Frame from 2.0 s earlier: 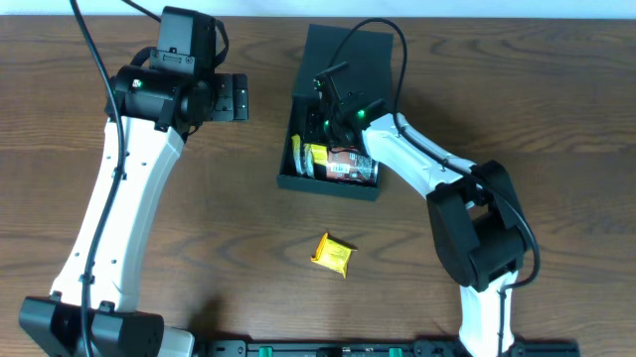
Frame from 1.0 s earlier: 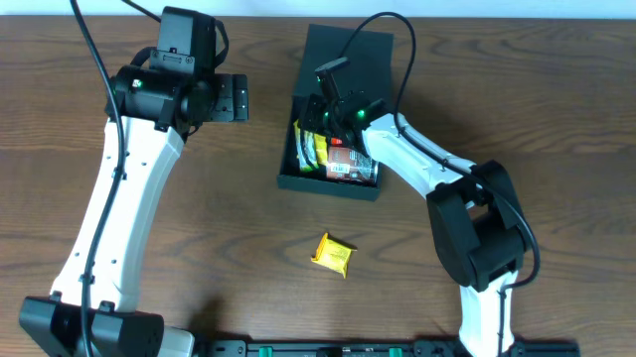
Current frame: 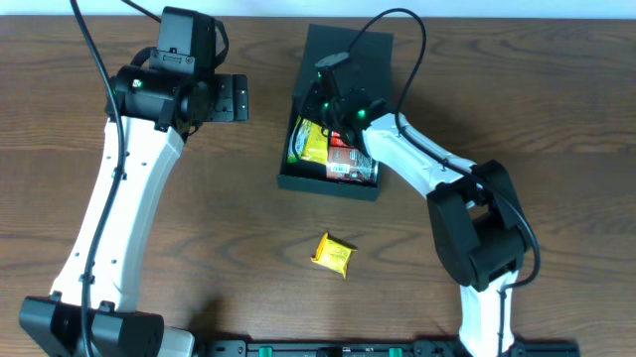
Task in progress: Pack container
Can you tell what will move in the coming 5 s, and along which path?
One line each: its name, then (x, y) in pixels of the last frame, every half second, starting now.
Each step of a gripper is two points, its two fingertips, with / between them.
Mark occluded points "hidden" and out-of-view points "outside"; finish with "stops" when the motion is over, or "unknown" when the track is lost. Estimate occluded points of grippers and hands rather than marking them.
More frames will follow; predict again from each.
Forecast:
small yellow packet: (333, 255) (333, 255) (333, 255) (333, 255) (333, 255) (333, 255) (333, 255) (332, 254) (327, 245) (306, 219) (308, 172)
left gripper: (241, 98)/(134, 91) (237, 108)/(123, 99) (237, 127)/(115, 114) stops
right gripper: (301, 115)/(307, 118) (348, 107)/(388, 111) (356, 193)/(402, 203) (331, 231)/(375, 245) (314, 248)/(359, 262) (310, 250)/(355, 265) (314, 250)/(352, 263) (318, 250)/(348, 260) (312, 241)/(342, 251) (295, 216)/(323, 226) (297, 171)/(324, 179)

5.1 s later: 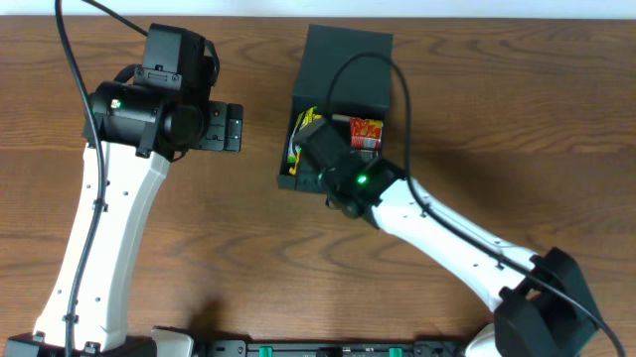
small yellow packet: (309, 162) (314, 131) (312, 145) (310, 166) (308, 171) (308, 171) (308, 171) (309, 171) (314, 172) (312, 169) (308, 171)
left gripper: (238, 127)/(116, 114) (238, 127)/(116, 114) (238, 127)/(116, 114) (238, 127)/(116, 114) (240, 109)/(124, 99) (252, 88)/(198, 85) (267, 74)/(264, 77) (295, 84)/(293, 87) (299, 88)/(297, 91) (295, 86)/(293, 90) (290, 90)/(288, 93)
right gripper: (298, 161)/(325, 169) (303, 132)/(329, 139) (301, 146)/(327, 152) (298, 164)/(324, 169) (328, 94)/(358, 104) (372, 96)/(386, 102) (406, 96)/(409, 99) (403, 90)/(405, 93) (397, 93)/(398, 97) (392, 91)/(394, 95) (388, 96)/(390, 100)

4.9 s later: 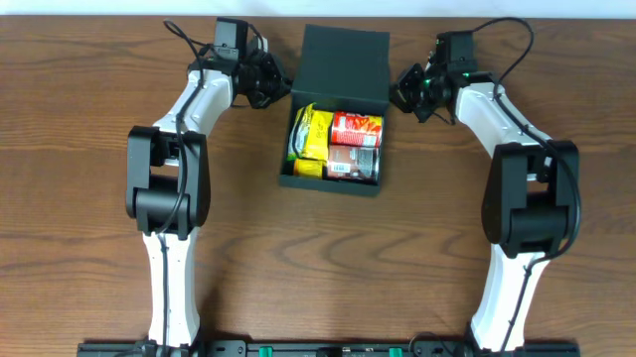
dark green lidded box: (336, 110) (334, 125) (334, 131) (334, 130) (333, 130) (333, 123) (328, 114) (325, 104) (323, 95) (328, 99) (329, 121)
yellow and green snack bag: (311, 133) (310, 151) (309, 158) (309, 157) (308, 157) (308, 151) (303, 146) (297, 142) (293, 135) (297, 149) (300, 150)
small yellow packet: (308, 168) (309, 187) (309, 194) (309, 193) (309, 192) (308, 186) (302, 181) (296, 177) (292, 173) (298, 184) (300, 184)
red can: (357, 130) (355, 147) (355, 154) (355, 153) (355, 152) (354, 145) (348, 141) (343, 138) (338, 132) (343, 143) (346, 145)
brown can: (353, 162) (354, 179) (354, 186) (353, 186) (353, 185) (353, 178) (347, 174) (341, 171) (337, 166) (343, 176) (345, 178)
left gripper: (291, 85)/(289, 89) (288, 107)/(286, 110) (283, 102)/(281, 105) (289, 90)/(287, 93) (288, 100)/(286, 103) (288, 94)/(286, 97) (283, 86)/(281, 89) (279, 77)/(277, 80) (277, 58)/(275, 61) (275, 64)/(274, 68) (279, 74)/(277, 78)
right gripper: (389, 92)/(391, 96) (386, 110)/(388, 114) (386, 110)/(388, 114) (387, 102)/(389, 106) (385, 101)/(387, 105) (385, 94)/(387, 98) (381, 88)/(383, 92) (378, 84)/(380, 88) (374, 74)/(376, 78) (379, 84)/(381, 88) (383, 89)/(384, 93)

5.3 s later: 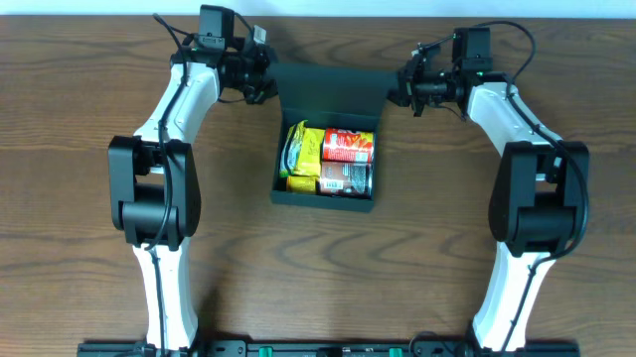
dark green lidded box: (329, 135) (325, 161) (325, 161) (325, 161) (325, 161) (325, 161) (325, 154) (330, 142) (337, 135) stops
left gripper: (281, 80)/(279, 84) (297, 89)/(295, 92) (227, 90)/(223, 94) (231, 140)/(228, 143) (252, 154)/(250, 157) (266, 157)/(264, 161) (274, 152)/(273, 156) (279, 140)/(277, 144) (286, 135)/(284, 139) stops
right gripper: (386, 91)/(387, 95) (366, 91)/(367, 94) (416, 126)/(419, 130) (420, 175)/(423, 179) (391, 173)/(393, 177) (380, 170)/(382, 174) (377, 163)/(379, 167) (380, 151)/(382, 155) (386, 145)/(388, 149) (386, 140)/(388, 144) (391, 138)/(394, 140)

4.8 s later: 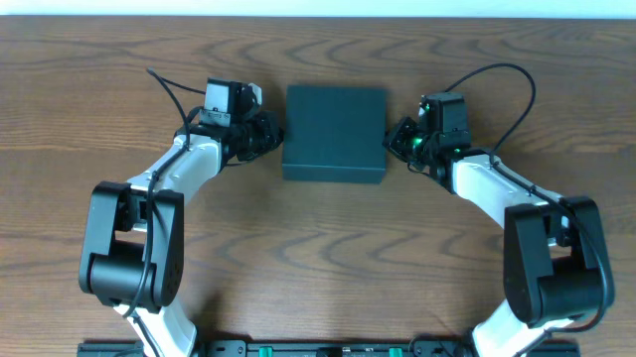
left gripper: (284, 134)/(282, 138) (282, 135)/(280, 139) (231, 89)/(187, 81) (167, 138)/(23, 133) (195, 202)/(76, 201) (221, 191)/(129, 186) (219, 202)/(147, 201) (218, 209)/(153, 211) (218, 212)/(152, 219) (210, 200)/(155, 205) (197, 195)/(144, 204)
right gripper: (384, 141)/(386, 145) (402, 134)/(406, 133) (446, 115)/(486, 101) (501, 176)/(585, 179) (486, 230)/(563, 223) (446, 206)/(510, 196) (431, 213)/(490, 208) (427, 214)/(482, 211) (429, 213)/(483, 210) (433, 210)/(486, 204) (440, 208)/(494, 204)

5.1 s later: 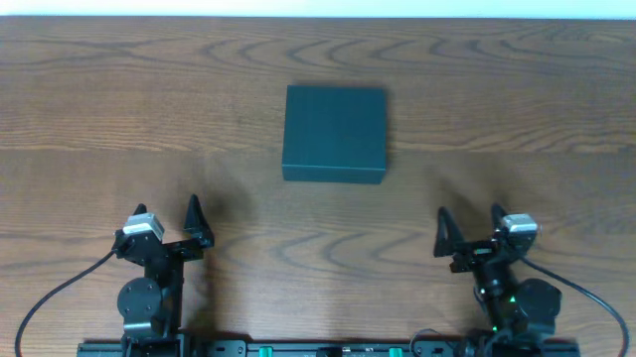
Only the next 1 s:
right gripper: (441, 207)/(496, 204) (429, 211)/(482, 203) (422, 213)/(474, 202)

